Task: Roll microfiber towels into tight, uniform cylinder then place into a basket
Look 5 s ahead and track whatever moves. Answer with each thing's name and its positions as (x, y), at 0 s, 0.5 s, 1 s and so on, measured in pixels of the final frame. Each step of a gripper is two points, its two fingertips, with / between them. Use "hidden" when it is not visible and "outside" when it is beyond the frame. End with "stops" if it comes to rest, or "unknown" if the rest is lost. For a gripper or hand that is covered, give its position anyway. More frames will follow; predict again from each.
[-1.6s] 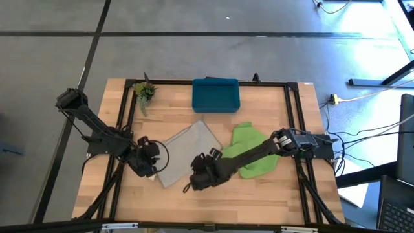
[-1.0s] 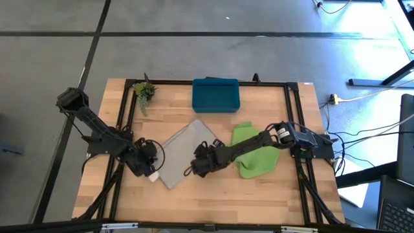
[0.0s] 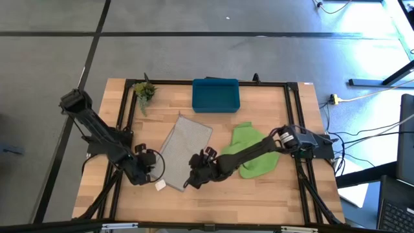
gray microfiber towel: (183, 153) (180, 151) (177, 150) (177, 150) (177, 149) (179, 148) (180, 144) (181, 139) (182, 137) stops
robot's left gripper: (153, 164)/(154, 168) (157, 173)/(157, 177) (154, 173)/(154, 177) (155, 176)/(155, 179) (155, 176)/(155, 180) (155, 176)/(155, 180) (154, 177)/(154, 181) (153, 180)/(153, 184) (158, 174)/(158, 178) stops
robot's right gripper: (191, 167)/(195, 161) (191, 156)/(195, 150) (193, 167)/(193, 159) (195, 180)/(194, 172) (194, 176)/(193, 172) (188, 176)/(188, 176) (184, 149)/(184, 149) (191, 137)/(191, 137) (192, 130)/(192, 130) (193, 131)/(194, 129) (192, 131)/(196, 127)

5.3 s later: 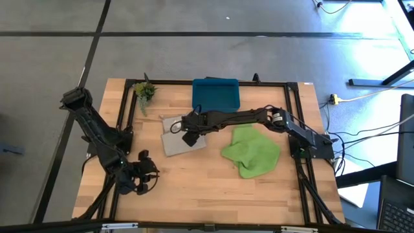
gray microfiber towel: (183, 135) (182, 135) (180, 142) (178, 161) (178, 165) stops
robot's left gripper: (159, 173)/(159, 176) (162, 168)/(162, 171) (161, 169)/(161, 173) (155, 177)/(155, 181) (152, 181)/(151, 184) (152, 180)/(151, 184) (154, 181)/(152, 187) (158, 180)/(156, 186) (159, 181)/(157, 186) (159, 179)/(158, 185) (158, 183)/(158, 183)
robot's right gripper: (192, 132)/(198, 126) (194, 141)/(199, 135) (195, 158)/(200, 152) (191, 180)/(195, 173) (185, 190)/(188, 180) (185, 202)/(185, 191) (186, 200)/(185, 189) (188, 191)/(187, 182) (193, 188)/(193, 178) (193, 186)/(193, 180) (193, 183)/(193, 182)

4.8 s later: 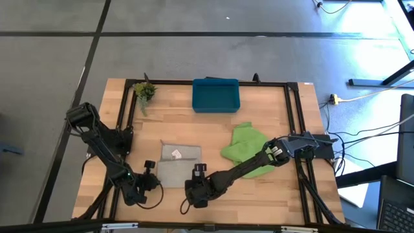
robot's left gripper: (159, 182)/(158, 182) (158, 183)/(158, 183) (165, 176)/(165, 176) (169, 166)/(169, 166) (166, 160)/(166, 160) (165, 161)/(165, 161) (163, 165)/(163, 165) (162, 167)/(162, 167) (160, 165)/(160, 165) (156, 167)/(156, 167) (153, 168)/(153, 168)
robot's right gripper: (193, 183)/(193, 182) (193, 183)/(194, 183) (194, 183)/(194, 183) (194, 183)/(194, 183) (193, 183)/(193, 183) (191, 179)/(192, 179) (189, 166)/(189, 165) (193, 160)/(193, 159) (194, 160)/(194, 159) (192, 169)/(192, 168) (186, 171)/(186, 170)

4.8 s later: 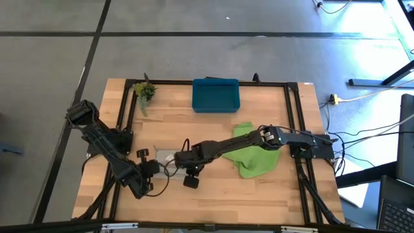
robot's left gripper: (154, 168)/(154, 168) (153, 169)/(153, 169) (153, 168)/(153, 169) (150, 161)/(151, 165) (161, 170)/(162, 174) (161, 164)/(161, 168) (161, 164)/(161, 168) (161, 164)/(161, 168) stops
robot's right gripper: (190, 174)/(190, 173) (187, 167)/(188, 166) (187, 166)/(188, 165) (186, 166)/(187, 164) (186, 166)/(187, 164) (186, 167)/(187, 165) (183, 160)/(184, 158) (183, 165)/(184, 162) (183, 162)/(184, 161) (183, 163)/(184, 157) (182, 178)/(182, 170)

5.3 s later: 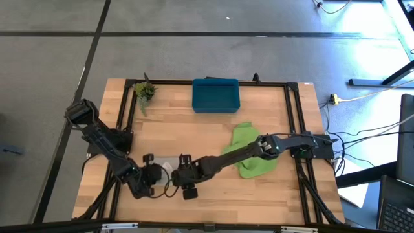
robot's right gripper: (180, 182)/(179, 174) (181, 181)/(180, 173) (181, 181)/(181, 173) (181, 181)/(181, 173) (181, 182)/(180, 174) (186, 187)/(184, 180) (185, 181)/(185, 176) (183, 185)/(183, 184) (183, 188)/(183, 187) (180, 180)/(180, 179) (178, 171)/(178, 171)

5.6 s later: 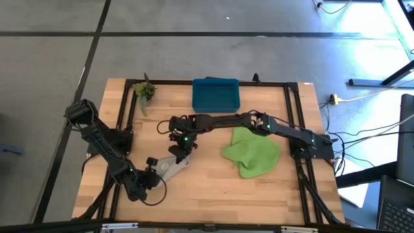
robot's left gripper: (158, 179)/(157, 183) (159, 179)/(158, 182) (159, 179)/(158, 182) (159, 178)/(159, 181) (158, 177)/(157, 181) (157, 181)/(156, 185) (156, 173)/(157, 178) (156, 170)/(156, 174) stops

